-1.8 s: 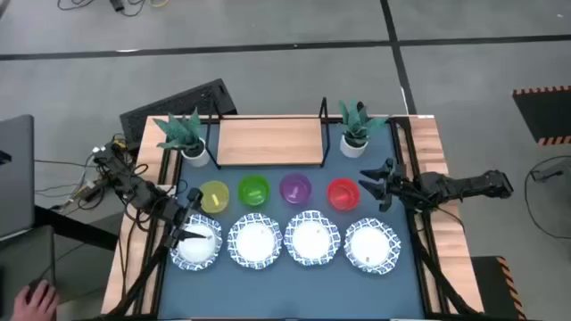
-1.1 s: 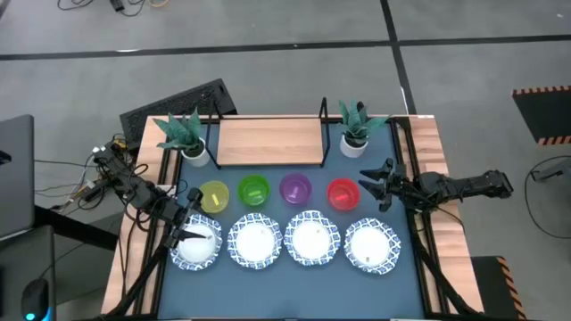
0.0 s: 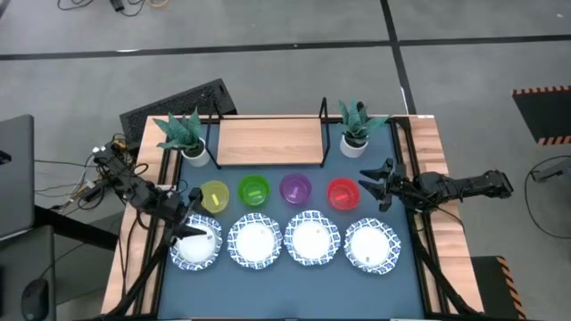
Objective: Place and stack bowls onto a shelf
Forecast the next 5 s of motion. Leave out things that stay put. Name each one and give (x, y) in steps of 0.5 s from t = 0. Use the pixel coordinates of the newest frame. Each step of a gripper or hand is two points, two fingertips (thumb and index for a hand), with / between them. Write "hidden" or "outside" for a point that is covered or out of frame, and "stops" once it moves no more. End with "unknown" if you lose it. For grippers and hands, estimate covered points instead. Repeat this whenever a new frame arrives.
robot's left gripper: (214, 219)/(206, 234) (216, 209)/(211, 221) (214, 186)/(210, 190) (204, 166)/(202, 173) (229, 200)/(231, 211) (209, 255)/(218, 263) (201, 271)/(210, 283) (205, 265)/(213, 279) (203, 257)/(210, 270) (204, 265)/(204, 266) (207, 267)/(208, 268)

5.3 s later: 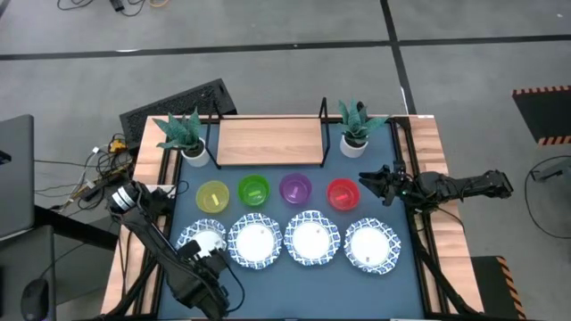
blue patterned white bowl: (202, 244) (205, 247) (232, 209) (256, 144) (258, 117) (247, 131) (239, 134) stops
robot's left gripper: (207, 267)/(207, 267) (209, 273)/(209, 273) (244, 236)/(244, 236) (259, 164)/(259, 164) (255, 137)/(255, 137) (243, 154)/(243, 154) (240, 156)/(240, 157) (239, 150)/(240, 160) (247, 188)/(247, 201) (248, 248)/(247, 262) (251, 260)/(249, 273)

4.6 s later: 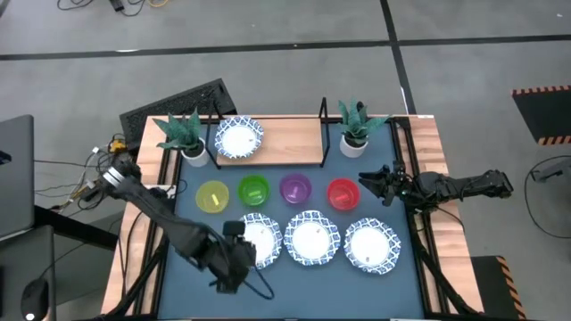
blue patterned white bowl: (254, 241) (254, 241) (254, 241) (254, 241) (256, 243) (260, 244) (264, 197) (262, 131) (243, 116) (243, 129) (239, 129)
robot's left gripper: (248, 254)/(246, 268) (253, 261)/(251, 274) (252, 266)/(250, 279) (248, 259)/(247, 272) (242, 263)/(242, 264) (249, 275)/(249, 275) (261, 226)/(261, 226) (258, 147)/(258, 147) (249, 137)/(249, 137) (242, 145)/(242, 145) (240, 144)/(240, 144)

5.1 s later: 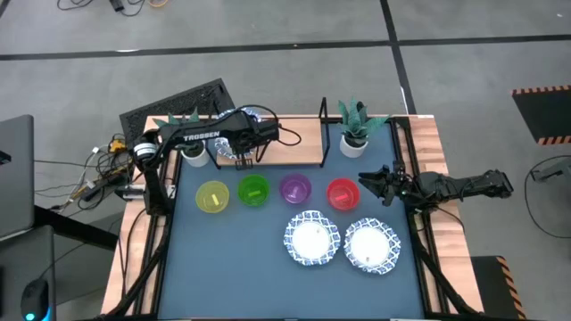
blue patterned white bowl: (311, 238) (311, 238) (311, 238) (311, 238) (311, 238) (311, 238) (311, 239) (311, 242) (311, 245) (304, 224) (289, 177)
robot's left gripper: (240, 145)/(240, 145) (237, 144)/(238, 148) (232, 148)/(235, 159) (245, 161)/(248, 172) (280, 196)/(282, 208) (289, 214)/(296, 224) (288, 222)/(296, 231) (290, 221)/(296, 228) (297, 231)/(297, 231) (288, 211)/(288, 211) (277, 152)/(277, 152)

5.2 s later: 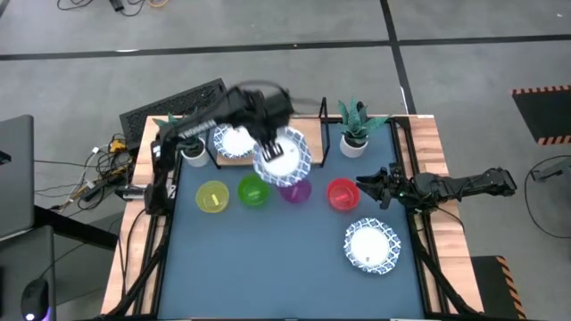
blue patterned white bowl: (282, 156) (254, 129) (239, 119) (236, 131) stops
human hand: outside (192, 311)/(188, 301) (170, 283)/(167, 270) (174, 282)/(172, 269) (174, 281)/(171, 269) (176, 283)/(173, 271) outside outside outside outside outside
robot's left gripper: (270, 136)/(270, 136) (250, 105)/(250, 105) (239, 100)/(239, 100) (237, 111)/(237, 111) (238, 111)/(238, 111) (241, 105)/(239, 112) (256, 107)/(257, 115) (285, 153)/(286, 158) (296, 187)/(300, 196) (309, 208)/(318, 215) (342, 234)/(350, 239)
robot's right gripper: (357, 184)/(357, 178) (357, 180)/(358, 175) (360, 170)/(363, 166) (360, 170)/(363, 166) (360, 170)/(363, 166) (360, 170)/(363, 166) (360, 170)/(363, 166) (360, 171)/(362, 167) (358, 178)/(359, 173) (358, 179)/(359, 174) (354, 184)/(356, 179)

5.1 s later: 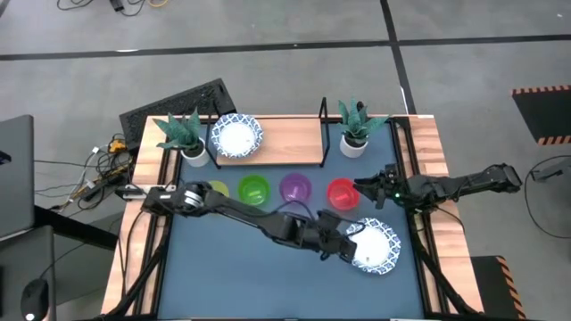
blue patterned white bowl: (372, 245) (372, 245) (372, 245) (372, 245) (372, 246) (371, 249) (359, 249) (348, 250) (323, 219) (293, 174) (268, 133)
robot's left gripper: (346, 239)/(354, 244) (349, 239)/(357, 241) (347, 235)/(355, 237) (344, 239)/(353, 241) (345, 240)/(354, 241) (350, 241)/(350, 241) (353, 250)/(353, 250) (338, 245)/(338, 245) (304, 204)/(304, 204) (275, 155)/(276, 155) (253, 114)/(253, 114)

